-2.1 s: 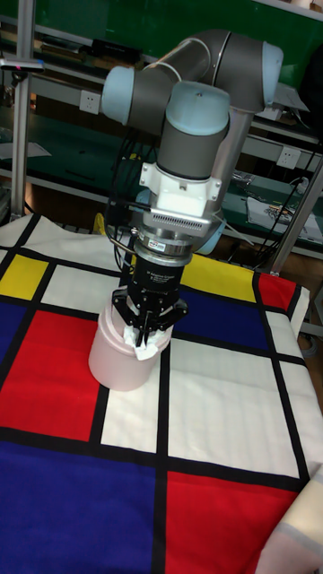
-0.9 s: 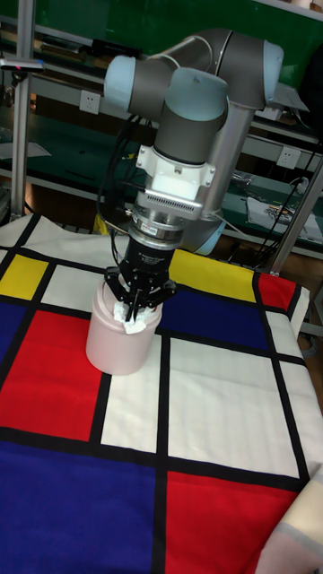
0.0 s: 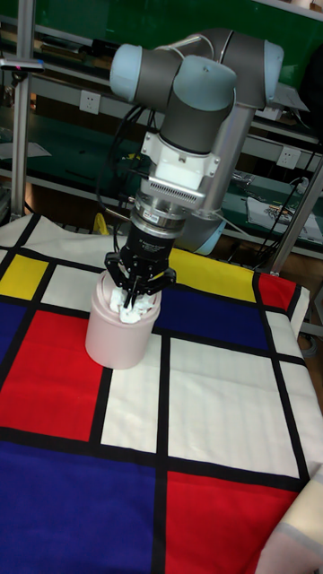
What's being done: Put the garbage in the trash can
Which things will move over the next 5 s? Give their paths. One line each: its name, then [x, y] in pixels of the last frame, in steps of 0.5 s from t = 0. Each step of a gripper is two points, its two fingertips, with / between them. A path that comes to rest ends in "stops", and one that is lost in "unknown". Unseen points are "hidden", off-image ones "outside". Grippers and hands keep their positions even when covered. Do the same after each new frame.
crumpled white tissue: [130, 305] [135, 310] [139, 311] [140, 306] [142, 302] [141, 297] [139, 292] [139, 292] [145, 301] [152, 311] [144, 298]
pink trash can: [123, 318] [125, 317] [126, 316] [126, 316] [127, 315] [126, 312] [125, 310] [125, 310] [129, 311] [133, 312] [127, 311]
black two-finger gripper: [126, 307]/[132, 308] [129, 313]/[136, 314] [132, 316]/[139, 317] [133, 312]/[142, 313] [134, 309]/[145, 309] [129, 304]/[146, 304] [124, 299]/[146, 299] [123, 297]/[147, 299] [135, 307]/[150, 308] [147, 317]/[153, 317] [133, 305]/[150, 307]

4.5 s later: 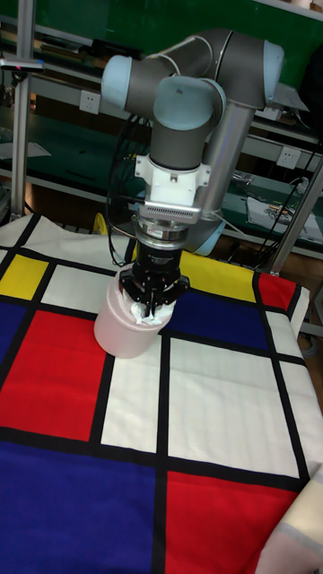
crumpled white tissue: [152, 311] [144, 298] [138, 287] [136, 279] stops
pink trash can: [133, 312] [127, 311] [124, 310] stops
black two-finger gripper: [147, 317]/[153, 317] [133, 305]/[150, 307] [123, 292]/[149, 294] [123, 278]/[147, 280] [129, 273]/[140, 274] [129, 268]/[133, 269] [120, 263]/[126, 265] [121, 266]/[128, 268] [138, 281]/[142, 283] [154, 296]/[158, 298] [168, 312]/[172, 313]

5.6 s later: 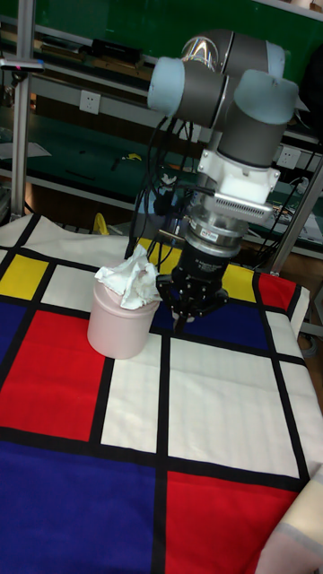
black two-finger gripper: [176, 332]/[180, 333] [175, 346]/[180, 347] [171, 356]/[175, 357] [165, 363]/[169, 364] [161, 368]/[165, 369] [156, 372]/[160, 373] [151, 376]/[155, 377] [149, 367]/[154, 368] [146, 340]/[151, 341] [143, 309]/[148, 310] [139, 299]/[143, 300]

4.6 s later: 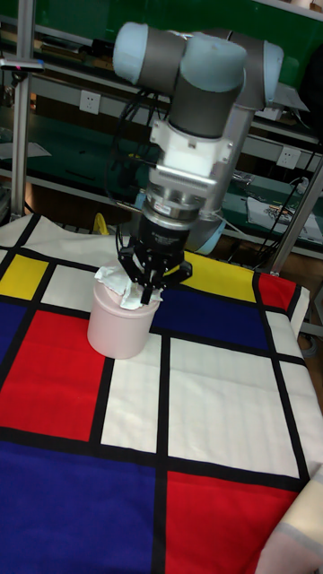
black two-finger gripper: [143, 303]/[147, 304] [138, 299]/[142, 300] [134, 294]/[138, 295] [134, 294]/[138, 295] [137, 299]/[141, 299] [139, 303]/[143, 303] [136, 302]/[140, 303] [132, 301]/[136, 302] [131, 297]/[135, 298] [130, 293]/[134, 294] [132, 296]/[136, 297]

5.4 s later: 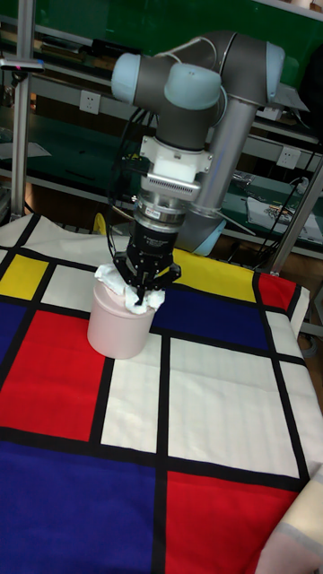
crumpled white tissue: [132, 288] [131, 287] [134, 288] [142, 293] [146, 296] [146, 296] [144, 296] [140, 292] stops
pink trash can: [124, 310] [124, 312] [128, 315] [138, 322] [143, 326] [143, 326] [141, 326] stops
black two-finger gripper: [136, 305]/[140, 306] [137, 308]/[141, 308] [141, 311]/[145, 311] [151, 315]/[155, 316] [156, 318]/[160, 318] [155, 318]/[159, 318] [150, 318]/[155, 319] [147, 318]/[152, 319] [145, 315]/[150, 316] [145, 309]/[151, 311] [145, 303]/[152, 305]

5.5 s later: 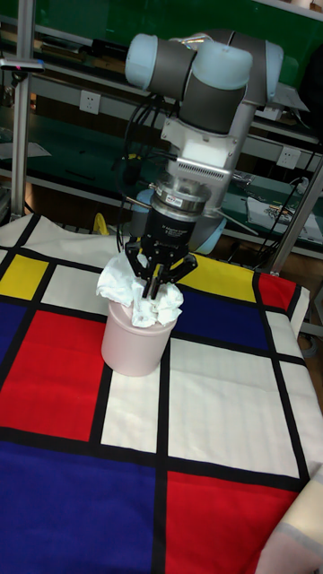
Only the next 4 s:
black two-finger gripper: [144, 297]/[153, 299] [149, 292]/[158, 294] [153, 284]/[160, 286] [157, 277]/[161, 278] [167, 278]/[171, 279] [177, 278]/[181, 279] [187, 279]/[191, 280] [181, 289]/[185, 290] [176, 298]/[180, 299]

